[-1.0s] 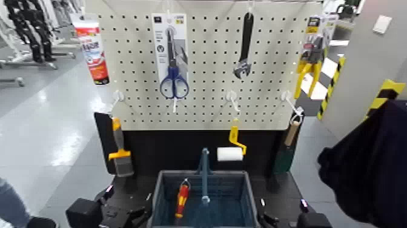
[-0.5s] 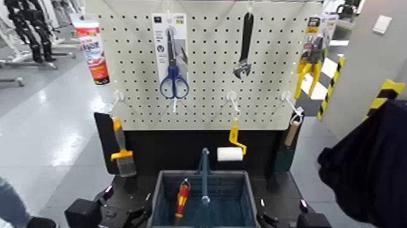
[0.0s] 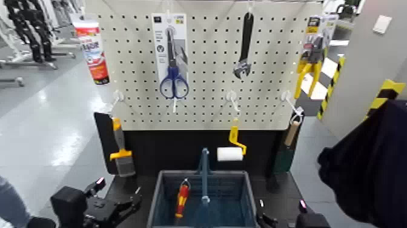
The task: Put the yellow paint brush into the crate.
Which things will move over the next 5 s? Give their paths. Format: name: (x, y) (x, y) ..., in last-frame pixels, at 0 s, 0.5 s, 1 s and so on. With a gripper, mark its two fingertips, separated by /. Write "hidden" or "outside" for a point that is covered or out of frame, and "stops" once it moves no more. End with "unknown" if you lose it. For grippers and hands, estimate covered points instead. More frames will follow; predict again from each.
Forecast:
yellow paint brush: (121, 150) (121, 150) (121, 150) (121, 150) (121, 150) (121, 150) (121, 150) (122, 150) (123, 150) (128, 150) (127, 141)
robot's left gripper: (105, 183)/(140, 192) (89, 166)/(122, 178) (88, 152)/(116, 165) (101, 144)/(125, 158) (108, 138)/(129, 152) (111, 136)/(131, 150) (119, 136)/(129, 143) (124, 139)/(126, 141) (125, 138)/(127, 140) (128, 138)/(130, 140) (126, 129)/(128, 131)
robot's right gripper: (261, 206)/(300, 205) (259, 206)/(299, 205) (258, 206)/(297, 204) (256, 206)/(295, 204) (254, 205)/(293, 204) stops

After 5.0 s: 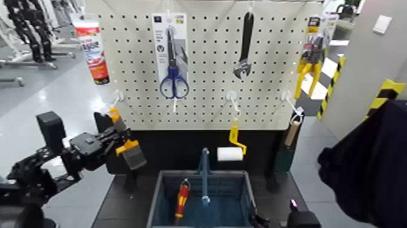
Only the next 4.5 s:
yellow paint brush: (127, 141) (135, 140) (164, 148) (183, 169) (189, 191) (189, 196) stops
robot's left gripper: (126, 129)/(128, 131) (134, 128)/(137, 129) (162, 134)/(164, 136) (184, 159)/(186, 160) (191, 184)/(193, 185) (187, 181)/(196, 187) (174, 167)/(194, 181) (154, 155)/(178, 169) (121, 162)/(154, 173) (110, 179)/(146, 187)
robot's right gripper: (253, 206)/(292, 204) (254, 206)/(292, 205) (254, 206)/(292, 205) (255, 207)/(293, 206) (255, 207)/(293, 206) (255, 208)/(294, 207) (255, 208)/(294, 208) (256, 208)/(294, 208) (258, 209)/(297, 209) (259, 209)/(298, 210)

